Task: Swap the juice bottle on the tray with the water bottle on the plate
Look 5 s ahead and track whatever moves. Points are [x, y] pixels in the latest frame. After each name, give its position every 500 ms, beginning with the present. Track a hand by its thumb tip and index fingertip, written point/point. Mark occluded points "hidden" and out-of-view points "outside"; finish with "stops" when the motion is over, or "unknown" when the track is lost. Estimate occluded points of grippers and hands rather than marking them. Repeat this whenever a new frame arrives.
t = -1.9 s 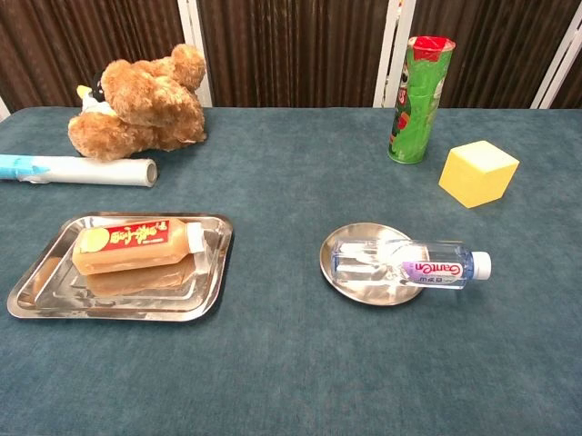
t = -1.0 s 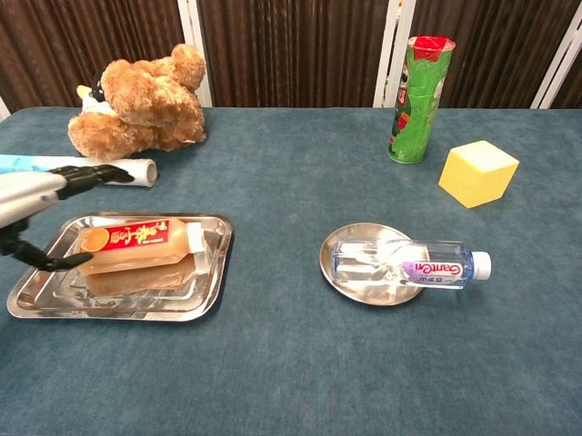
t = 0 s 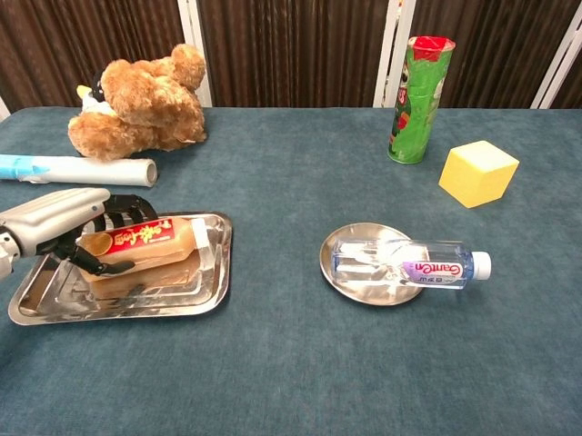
orange juice bottle with red label: [142, 246] [216, 183] [266, 186] [285, 191] stops
clear water bottle: [409, 264] [409, 264] [409, 264] [409, 264] [409, 264] [409, 264] [410, 257] [409, 260] [346, 309] [303, 321] [296, 312]
left robot hand: [135, 264]/[157, 221] [208, 202]/[228, 157] [260, 201]/[278, 163] [272, 197]/[296, 148] [173, 223]/[219, 148] outside outside outside outside outside outside
right robot hand: outside outside outside outside [548, 298]/[509, 148] [419, 299]/[399, 216] [370, 293]/[364, 237] [359, 281]/[363, 233] [296, 338]/[296, 282] [272, 367]/[244, 280] [280, 286]/[251, 195]

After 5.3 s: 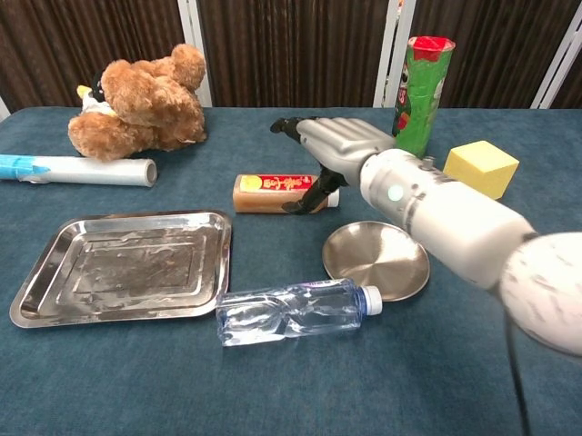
orange juice bottle with red label: [285, 193] [285, 193] [284, 194] [297, 173] [379, 205] [412, 242] [407, 252] stops
clear water bottle: [296, 312] [296, 312] [296, 312] [296, 312] [296, 312] [296, 312] [296, 312] [296, 312] [296, 312] [298, 312] [296, 295]
left robot hand: outside outside outside outside outside outside outside [86, 325]/[163, 210] [217, 362]/[282, 261] [268, 358]/[316, 278] [275, 330]/[311, 267]
right robot hand: [283, 206]/[271, 129] [276, 215]/[268, 153] [264, 214]/[268, 171] [273, 191]/[280, 148] [351, 227]/[347, 179] [389, 264]/[365, 190] outside outside outside outside outside

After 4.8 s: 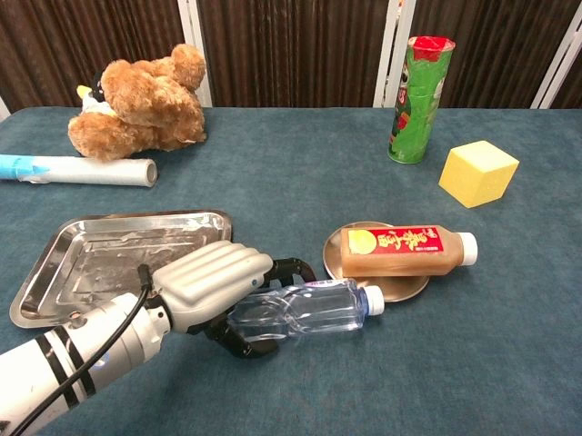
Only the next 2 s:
clear water bottle: [299, 312] [291, 271] [152, 235] [126, 233] [135, 226]
left robot hand: [277, 345]/[315, 283] [271, 308]/[306, 243] [136, 263]/[176, 207] [89, 257]/[132, 192] [74, 249]/[116, 171]

